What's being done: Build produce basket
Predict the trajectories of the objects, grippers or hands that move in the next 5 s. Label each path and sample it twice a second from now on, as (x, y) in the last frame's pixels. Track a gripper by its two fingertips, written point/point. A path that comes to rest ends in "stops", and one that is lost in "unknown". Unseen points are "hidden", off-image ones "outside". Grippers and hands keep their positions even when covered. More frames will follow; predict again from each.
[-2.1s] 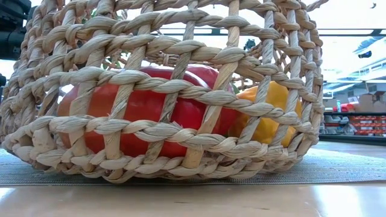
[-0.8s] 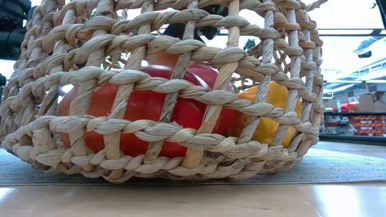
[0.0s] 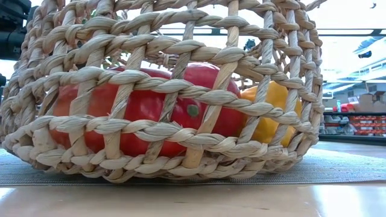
black robot gripper: outside (321, 19)/(296, 12) outside outside outside outside outside outside (321, 19)/(340, 26) outside outside

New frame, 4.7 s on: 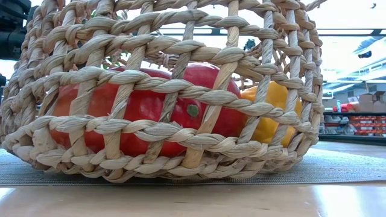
dark purple fruit: hidden hidden hidden (171, 28) (177, 64) (188, 76) stops
black robot gripper: outside outside outside (164, 18)/(179, 27) (159, 41)/(178, 48) (163, 36)/(180, 42) outside outside outside outside outside

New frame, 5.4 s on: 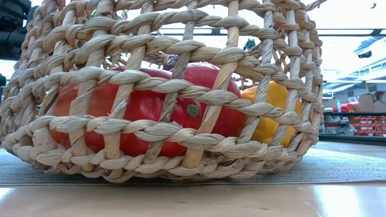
dark purple fruit: (188, 76) (188, 76) (188, 76) (188, 76) (188, 76) (188, 76) (188, 76) (188, 76) (188, 76) (191, 78) (211, 86)
red apple: hidden hidden hidden hidden hidden hidden hidden hidden hidden (163, 45) (165, 59)

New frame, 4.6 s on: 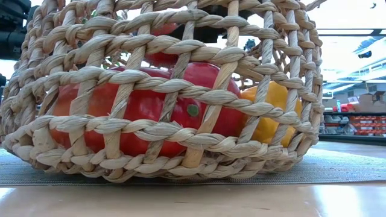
dark purple fruit: (192, 78) (216, 88) (216, 88) (216, 88) (216, 88) (216, 88) (216, 88) (219, 89) stops
red apple: (163, 45) (166, 63) (186, 73) stops
black robot gripper: (164, 37)/(175, 47) (156, 35)/(175, 45) outside outside (339, 75)/(302, 68) outside outside outside outside outside outside

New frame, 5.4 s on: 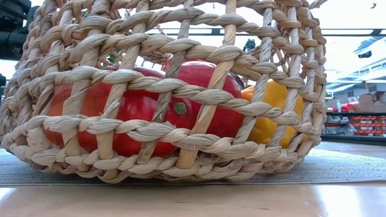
green apple: hidden hidden hidden (384, 42) hidden hidden hidden hidden hidden (195, 4) (184, 17)
black robot gripper: outside outside outside outside outside outside outside outside outside (186, 1)/(216, 12) (188, 9)/(207, 13)

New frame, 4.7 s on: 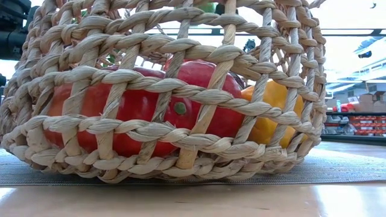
red bell pepper: (122, 112) (116, 112) (111, 113) (106, 113) stops
crimson pomegranate: (204, 101) (210, 104) (217, 106) (223, 109) stops
green apple: (195, 4) (177, 27) (158, 49) (140, 72) stops
black robot gripper: (186, 1)/(216, 12) (190, 14)/(201, 13) (194, 27)/(187, 14) (198, 40)/(172, 14) outside outside outside outside outside outside outside

